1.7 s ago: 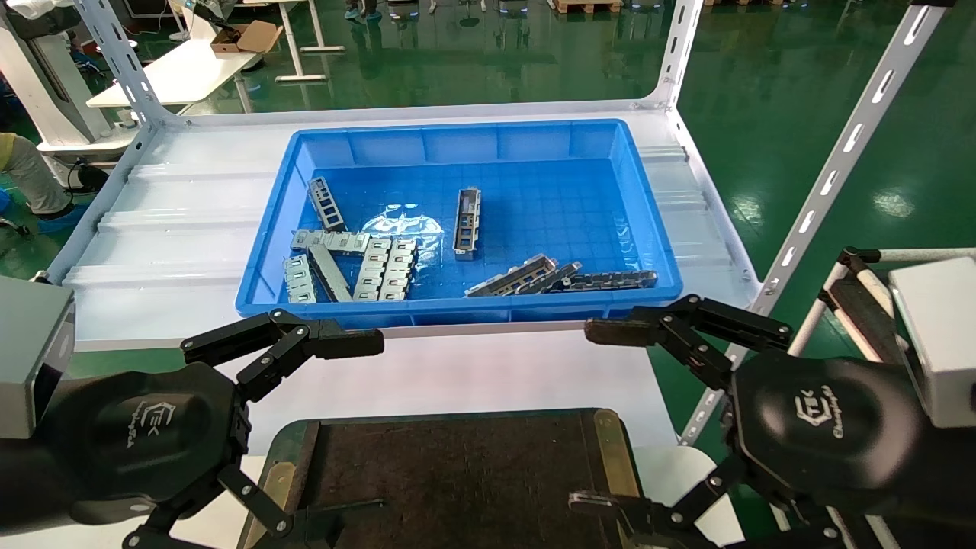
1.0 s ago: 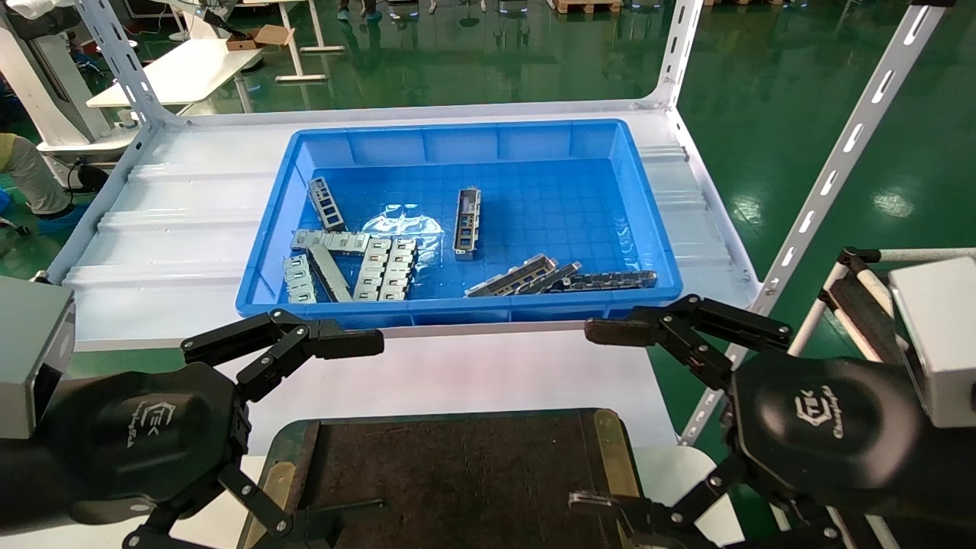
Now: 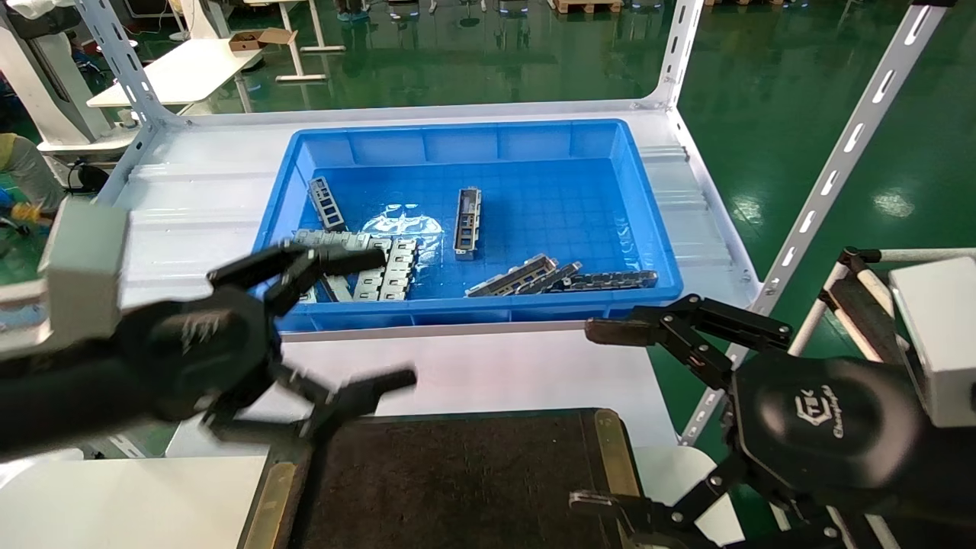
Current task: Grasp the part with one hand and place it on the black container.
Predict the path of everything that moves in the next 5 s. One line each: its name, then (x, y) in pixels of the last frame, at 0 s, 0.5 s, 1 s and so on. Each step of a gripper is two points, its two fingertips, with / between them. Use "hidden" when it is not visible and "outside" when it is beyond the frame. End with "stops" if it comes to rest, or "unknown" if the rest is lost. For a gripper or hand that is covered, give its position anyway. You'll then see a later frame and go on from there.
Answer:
slotted metal bracket: (468, 223) (468, 223) (468, 223) (468, 223) (468, 223) (465, 221) (460, 196) (472, 162) (497, 164) (514, 210) (565, 281)
robot's left gripper: (410, 360)/(384, 268) (466, 241)/(418, 193) (491, 204)/(441, 183) (491, 220)/(442, 205) (485, 225)/(438, 212) (474, 226)/(441, 217) (461, 209)/(446, 205) (483, 144)/(469, 143) (500, 163)/(485, 160) (509, 220)/(495, 216) (561, 283)/(548, 274)
robot's right gripper: (635, 487)/(636, 353) (635, 487)/(636, 353) (635, 487)/(636, 353) (635, 487)/(636, 353) (631, 481)/(632, 357) (618, 457)/(620, 372) (609, 427)/(610, 396) (608, 414)/(608, 407) stops

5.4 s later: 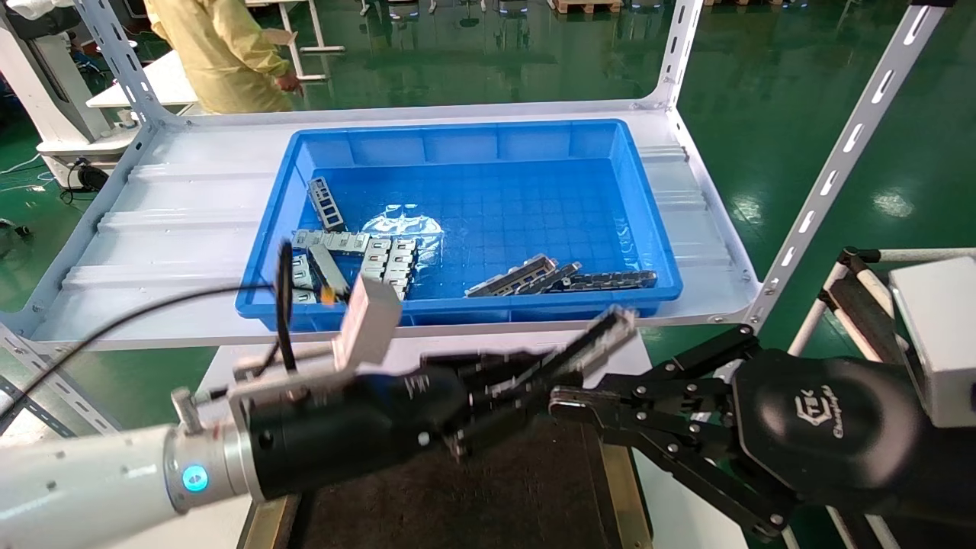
slotted metal bracket: (573, 366) (550, 395) (526, 425) (502, 454) (500, 464) stops
robot's left gripper: (561, 384)/(549, 370) (528, 462)/(517, 453) (516, 451)/(503, 448) (509, 455)/(496, 454) (504, 467)/(491, 467) (499, 472)/(486, 473) (501, 470)/(487, 471) (514, 456)/(487, 457) (531, 443)/(488, 436) (536, 459)/(488, 436) (505, 479)/(462, 440)
robot's right gripper: (608, 414)/(608, 407) (608, 414)/(608, 407) (608, 414)/(608, 407) (608, 414)/(608, 407) (608, 414)/(608, 407) (608, 414)/(608, 407) (608, 416)/(609, 405) (611, 436)/(613, 388) (623, 468)/(625, 365) (633, 485)/(635, 355) (635, 487)/(636, 353)

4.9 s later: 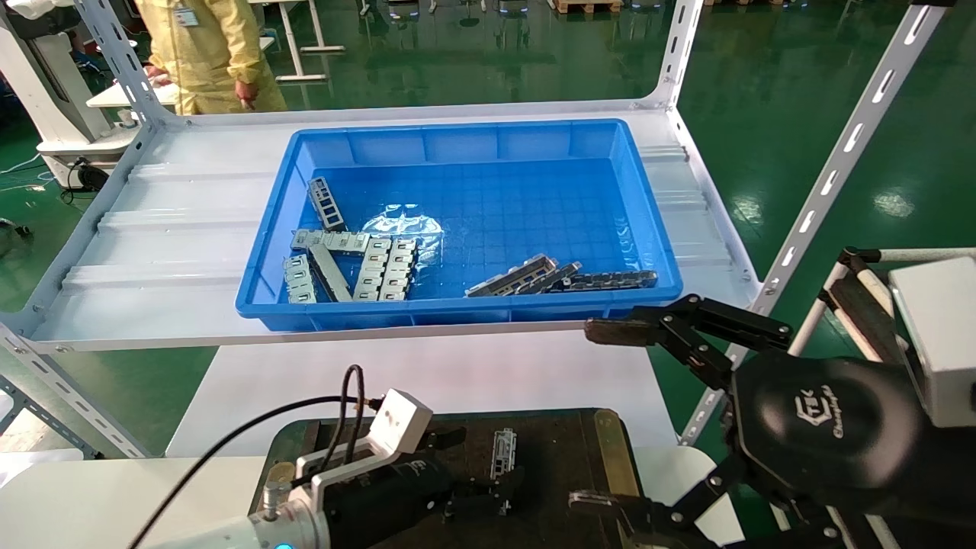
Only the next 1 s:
robot's left gripper: (510, 475)/(466, 440) (485, 488)/(449, 432) (446, 505)/(417, 433)

